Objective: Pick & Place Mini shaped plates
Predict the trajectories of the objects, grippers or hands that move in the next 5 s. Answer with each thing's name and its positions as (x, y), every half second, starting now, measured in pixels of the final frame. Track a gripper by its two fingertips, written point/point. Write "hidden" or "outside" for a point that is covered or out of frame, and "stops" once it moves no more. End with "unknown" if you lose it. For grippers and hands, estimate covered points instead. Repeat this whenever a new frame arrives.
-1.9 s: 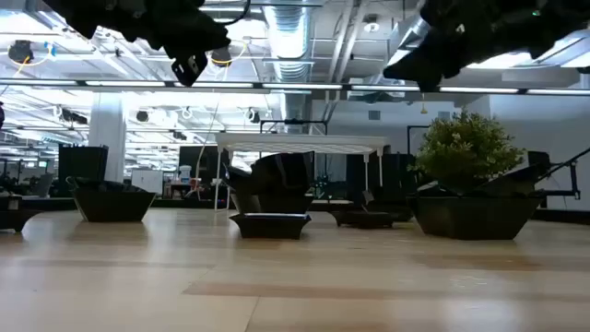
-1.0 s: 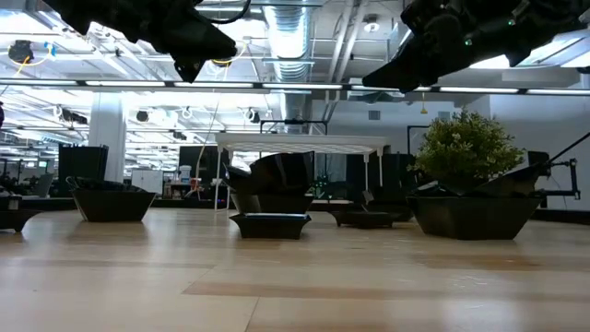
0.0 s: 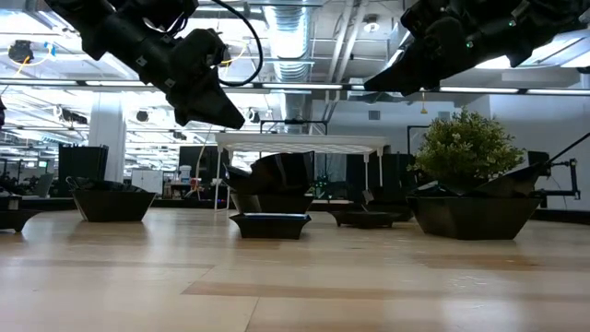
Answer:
robot's left gripper: (240, 135)/(242, 132) (229, 151)/(233, 146) (228, 153)/(231, 148) (225, 159)/(228, 152) (225, 160)/(231, 152) (236, 174)/(242, 167) (233, 177)/(240, 169) (232, 179)/(239, 169) (230, 181)/(237, 171) (231, 179)/(235, 173) (233, 177)/(235, 173)

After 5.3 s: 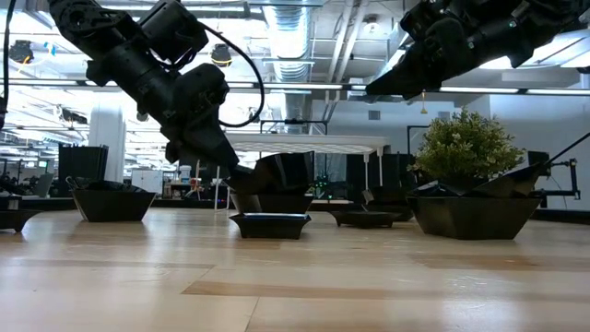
robot's left gripper: (234, 175)/(236, 173) (238, 162)/(239, 161) (239, 158)/(240, 157) (264, 147)/(265, 146) (267, 166)/(268, 166) (263, 179)/(264, 181) (263, 181)/(263, 183) (263, 181)/(263, 183) (264, 177)/(264, 177) (264, 168)/(264, 168) (261, 184)/(261, 186)

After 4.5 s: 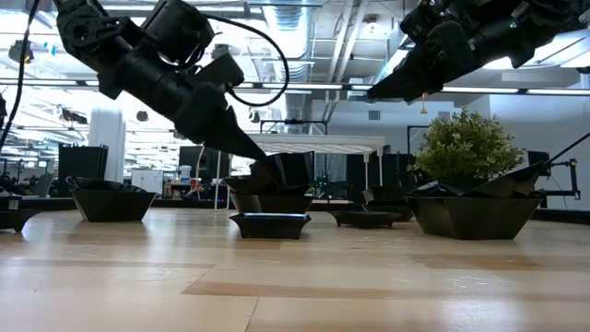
small black square plate: (248, 189) (250, 190) (252, 191) (253, 190) (253, 188) (253, 188) (253, 188) (254, 189) (256, 188) (260, 186) (263, 158)
black fluted bowl: (282, 174) (284, 172) (285, 170) (285, 169) (284, 170) (284, 170) (284, 170) (283, 170) (279, 169) (274, 167) (272, 168)
robot's left gripper: (264, 168)/(264, 168) (261, 184)/(261, 186) (260, 193)/(260, 195) (266, 171)/(266, 172) (252, 151)/(251, 151) (243, 182)/(241, 187) (243, 186)/(241, 190) (244, 186)/(243, 190) (244, 188)/(244, 188) (246, 184)/(246, 184) (248, 159)/(248, 159)

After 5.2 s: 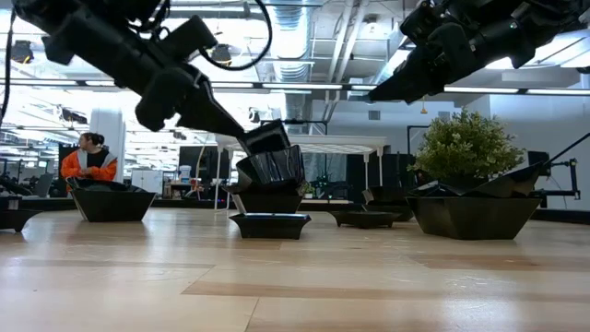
small black square plate: (264, 139) (252, 116) (243, 102) (238, 102) (239, 122) (240, 131) (240, 132) hidden hidden hidden hidden
robot's left gripper: (242, 141)/(242, 141) (233, 117)/(233, 117) (218, 91)/(218, 91) (229, 111)/(229, 111) (225, 133)/(225, 133) (227, 133)/(227, 134) (228, 130)/(229, 134) (213, 90)/(215, 96) (197, 87)/(197, 88) (169, 90)/(168, 88) (184, 103)/(183, 101)
robot's right gripper: (368, 97)/(368, 97) (368, 97)/(368, 97) (367, 93)/(367, 93) (372, 103)/(372, 103) (374, 109)/(374, 109) (375, 111)/(375, 111) (376, 112)/(376, 112) (376, 113)/(376, 113) (381, 118)/(381, 118) (380, 101)/(380, 102) (417, 113)/(417, 114)

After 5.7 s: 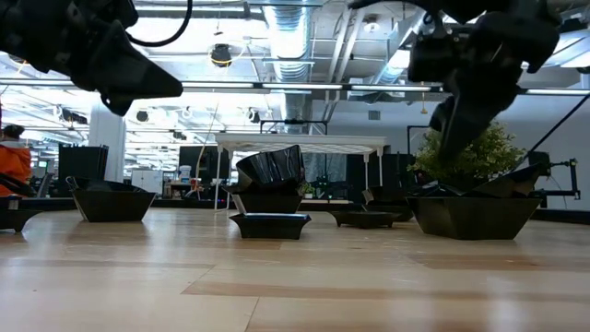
black shallow dish: (507, 186) (507, 186) (507, 186) (505, 187) (503, 187) (503, 187) (503, 187) (501, 187) (498, 187) stops
robot's right gripper: (448, 155)/(441, 164) (458, 181)/(453, 189) (464, 182)/(460, 187) (456, 180)/(454, 186) (454, 172)/(451, 177) (439, 172)/(438, 176) (440, 172)/(433, 174) (430, 182)/(418, 182) (433, 195)/(421, 193) (428, 187)/(417, 186) (424, 187)/(422, 187)

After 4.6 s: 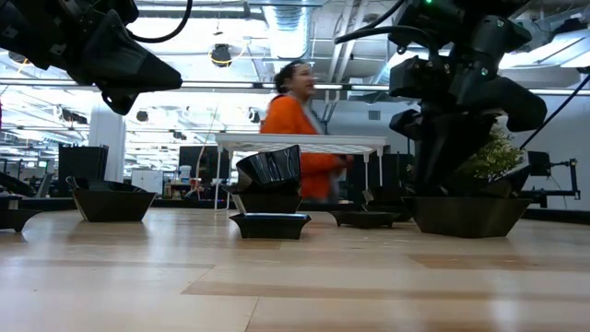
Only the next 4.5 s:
small black flared plate: (424, 195) (423, 194) (419, 182) (392, 150) (336, 109) (306, 91) (289, 82) stops
large black hexagonal pot: (466, 216) (464, 215) (457, 214) stops
black shallow dish: (497, 187) (494, 186) (486, 184) stops
robot's left gripper: (182, 92)/(180, 88) (182, 92)/(180, 88) (182, 92)/(180, 89) (182, 91)/(180, 88) (187, 75)/(185, 72) (197, 70)/(197, 70) (232, 67)/(233, 79) (261, 69)/(260, 83) (271, 77)/(268, 92) (280, 79)/(277, 93)
robot's right gripper: (427, 187)/(417, 186) (424, 187)/(423, 187) (426, 179)/(426, 179) (411, 144)/(410, 144) (342, 96)/(342, 96) (301, 67)/(301, 67) (301, 71)/(301, 71) (308, 84)/(308, 84) (306, 79)/(306, 79) (306, 78)/(307, 78)

